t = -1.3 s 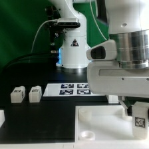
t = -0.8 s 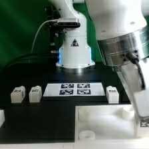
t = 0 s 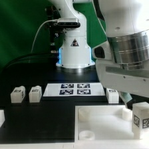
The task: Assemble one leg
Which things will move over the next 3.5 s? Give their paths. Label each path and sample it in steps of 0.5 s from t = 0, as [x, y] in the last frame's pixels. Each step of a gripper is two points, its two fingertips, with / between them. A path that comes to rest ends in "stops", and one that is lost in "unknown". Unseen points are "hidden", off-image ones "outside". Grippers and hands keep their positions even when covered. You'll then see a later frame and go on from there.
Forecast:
white table leg with tags: [142, 121] [142, 121] [142, 121] [141, 121] [142, 121] [140, 120] [136, 118] [133, 117]
white square tabletop: [111, 124] [111, 124] [111, 124] [111, 124] [111, 123] [108, 123] [105, 123] [102, 123]
robot gripper: [130, 109]/[148, 121] [125, 117]/[148, 113] [129, 117]/[148, 114] [130, 115]/[148, 118] [142, 121]/[142, 114] [143, 120]/[137, 111] [141, 117]/[134, 109] [139, 115]/[131, 107]

